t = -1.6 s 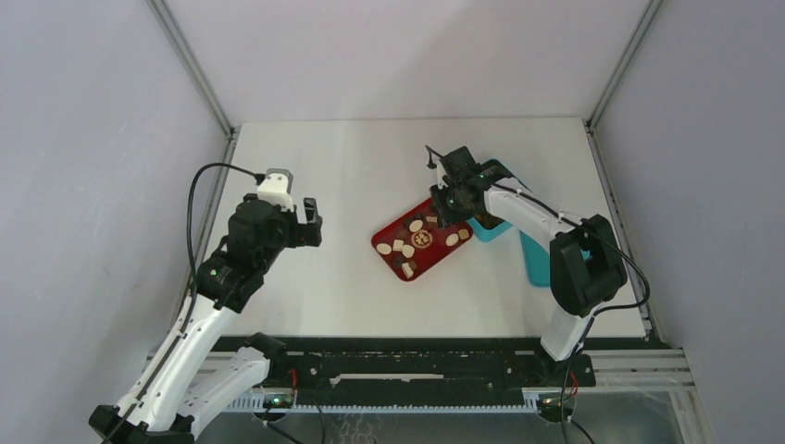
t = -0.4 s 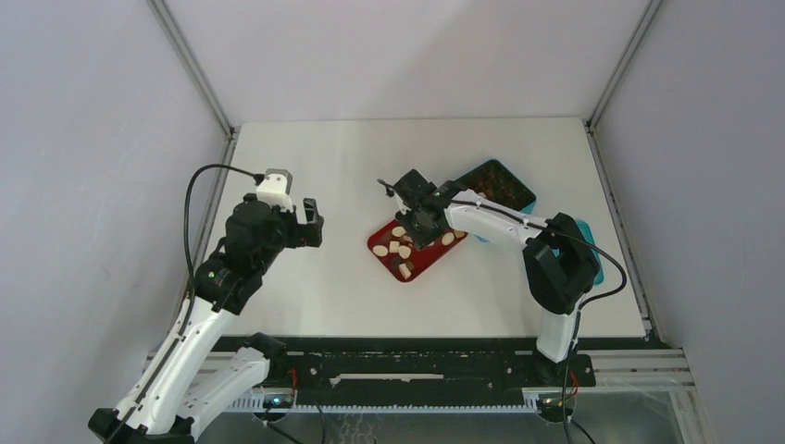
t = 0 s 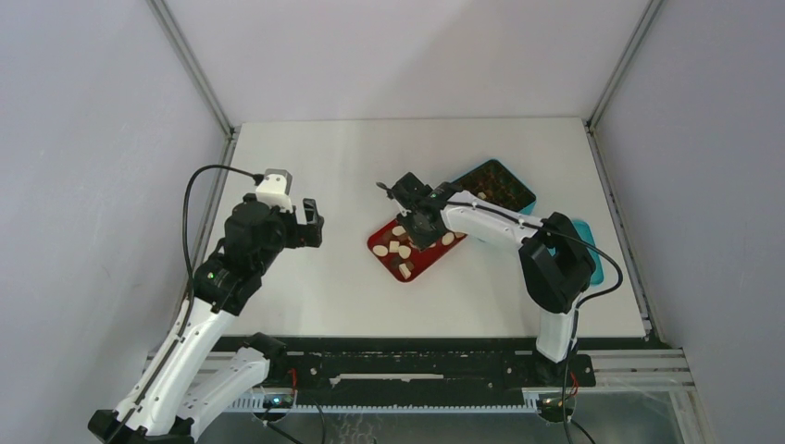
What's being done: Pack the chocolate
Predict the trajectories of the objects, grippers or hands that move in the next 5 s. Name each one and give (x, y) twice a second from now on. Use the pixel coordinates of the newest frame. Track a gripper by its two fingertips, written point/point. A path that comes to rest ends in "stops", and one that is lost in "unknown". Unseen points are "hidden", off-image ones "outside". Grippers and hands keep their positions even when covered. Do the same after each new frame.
robot's right gripper: (423, 246)/(430, 241) (411, 237)/(417, 232) (425, 253)/(431, 248) (442, 256)/(449, 251) (435, 261)/(441, 256) (424, 258)/(430, 253) (422, 265)/(429, 259) (424, 267)/(432, 260) (424, 272)/(432, 263) (421, 270)/(429, 261) (427, 265)/(430, 261)

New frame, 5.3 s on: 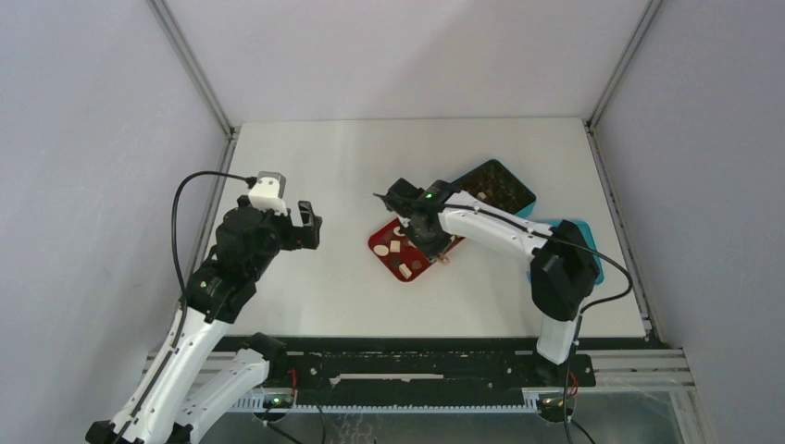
wooden tongs: (429, 244) (480, 222) (508, 200) (519, 202) (519, 201) (491, 212) (459, 225) (437, 238) (415, 252) (406, 260) (413, 261)
robot's left gripper: (280, 214)/(319, 218) (264, 221)/(304, 222) stops
robot's right gripper: (436, 256)/(440, 252) (489, 234)/(494, 232) (518, 216)/(523, 215) (527, 215)/(532, 214) (523, 215)/(536, 213) (504, 212)/(516, 210) (458, 240)/(468, 235) (417, 266)/(426, 259) (411, 273)/(419, 267) (411, 280)/(419, 273) (419, 276)/(425, 270)

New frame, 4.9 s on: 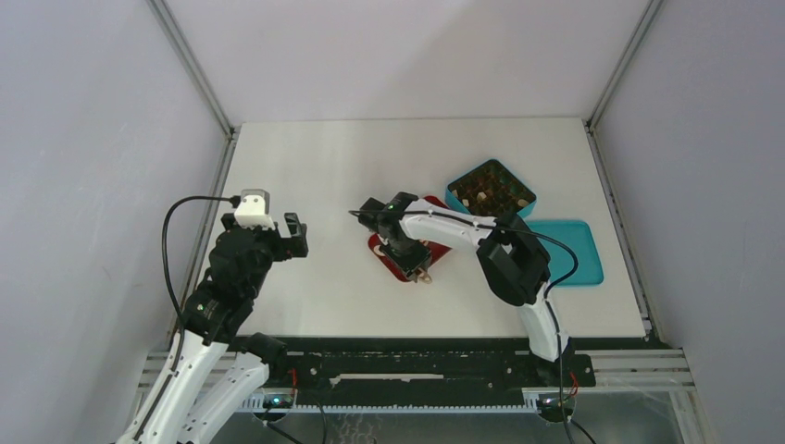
wooden tongs: (411, 264) (422, 247) (474, 227) (493, 219) (510, 212) (509, 214) (495, 219) (470, 226) (446, 236) (428, 243) (419, 247)
robot's right gripper: (417, 278)/(424, 271) (427, 260)/(434, 254) (478, 240)/(486, 236) (512, 228)/(521, 227) (515, 226)/(524, 225) (516, 230)/(525, 229) (513, 230)/(525, 228) (485, 230)/(496, 227) (448, 250)/(458, 244) (425, 261)/(434, 254) (430, 259)/(439, 251)

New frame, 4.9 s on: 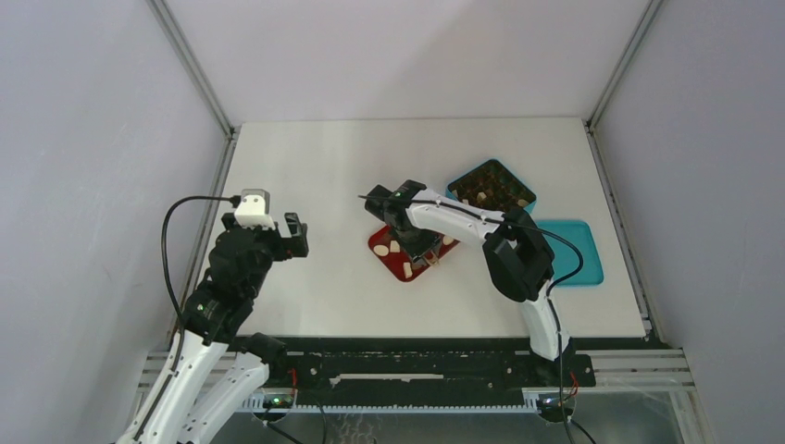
wooden tongs: (418, 247) (420, 249) (410, 249) (415, 251) (422, 252) (424, 247) (426, 244) (422, 242) (422, 243) (440, 234) (486, 223)
robot's right gripper: (427, 261)/(436, 253) (436, 258)/(445, 251) (417, 258)/(426, 250) (424, 260)/(431, 252) (445, 260)/(451, 252) (440, 260)/(449, 252) (433, 254)/(443, 245) (430, 252)/(440, 244) (433, 253)/(438, 248) (448, 242)/(450, 240) (496, 233)/(499, 231)

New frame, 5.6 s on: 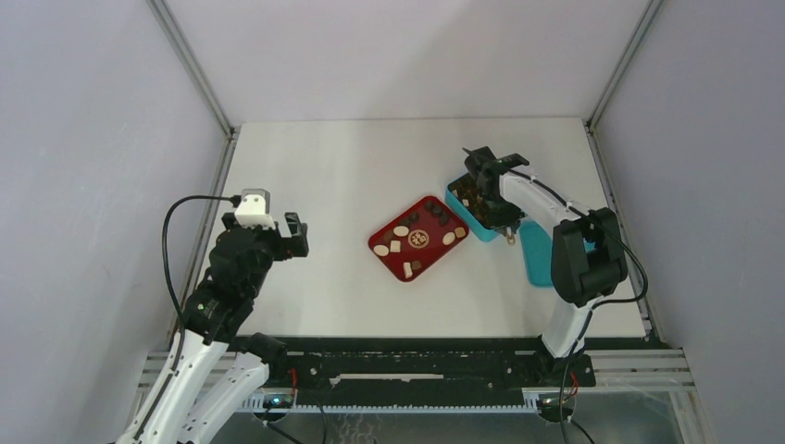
wooden tongs: (500, 220) (498, 223) (498, 224) (498, 224) (475, 228) (439, 239) (426, 238) (423, 238) (419, 236) stops
robot's right gripper: (511, 232)/(514, 231) (507, 237)/(512, 235) (505, 238)/(514, 236) (505, 239)/(515, 236) (483, 238)/(493, 234) (443, 250)/(451, 243) (431, 247)/(438, 239) (429, 248)/(435, 240) (424, 247)/(430, 238) stops

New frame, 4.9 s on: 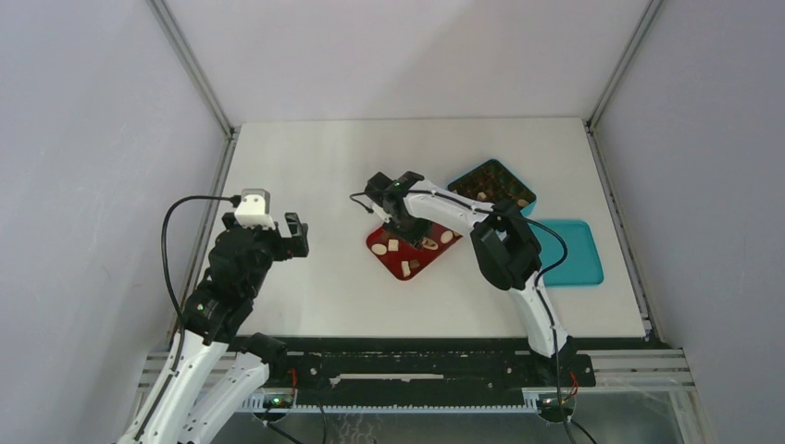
wooden tongs: (416, 237) (428, 237) (464, 236) (487, 232) (492, 231) (492, 231) (482, 232) (468, 233) (425, 248) (363, 272) (357, 290)
robot's left gripper: (266, 224)/(305, 224) (266, 224)/(305, 224) (266, 224)/(305, 224) (266, 224)/(305, 224) (266, 225)/(305, 225) (266, 225)/(305, 225) (266, 225)/(305, 225) (266, 225)/(305, 224) (255, 225)/(295, 221) (242, 227)/(282, 218) (242, 229)/(282, 220)
robot's right gripper: (422, 246)/(427, 239) (435, 246)/(440, 240) (469, 246)/(477, 242) (495, 245)/(504, 242) (497, 246)/(506, 243) (498, 246)/(507, 244) (498, 247)/(509, 243) (491, 241)/(502, 237) (418, 256)/(427, 249) (363, 281)/(371, 272) (362, 287)/(376, 270)

